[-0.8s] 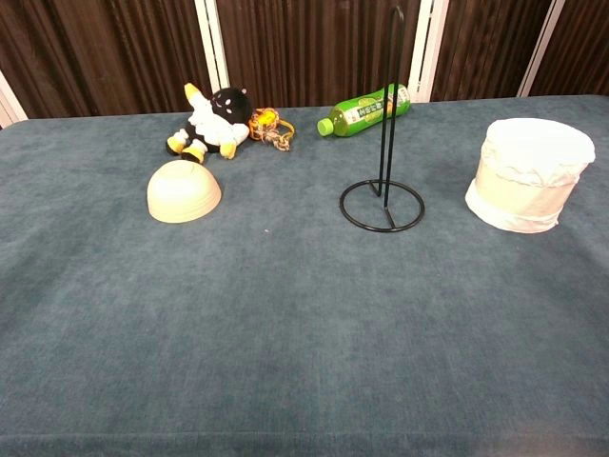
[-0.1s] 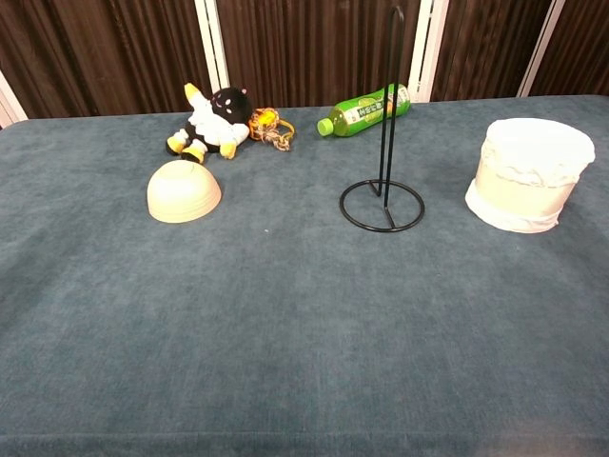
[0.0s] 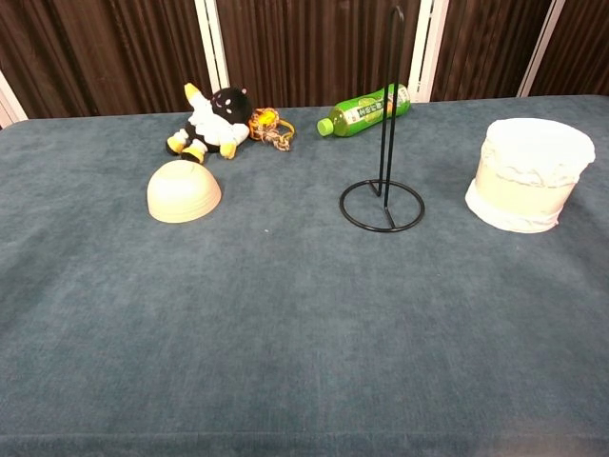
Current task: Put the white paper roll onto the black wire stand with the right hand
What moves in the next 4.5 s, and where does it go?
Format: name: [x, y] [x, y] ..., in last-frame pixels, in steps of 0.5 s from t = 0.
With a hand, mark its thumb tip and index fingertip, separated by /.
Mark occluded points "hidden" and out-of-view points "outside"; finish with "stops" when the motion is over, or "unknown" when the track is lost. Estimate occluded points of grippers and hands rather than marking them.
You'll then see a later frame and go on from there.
white paper roll: [528, 174] [528, 174] [528, 174] [532, 166] [532, 71] hidden [410, 11] [408, 27] [394, 98] [376, 178]
right robot hand: outside outside [548, 177]/[530, 112] [548, 162]/[533, 104] outside outside outside outside outside [558, 38]/[582, 4]

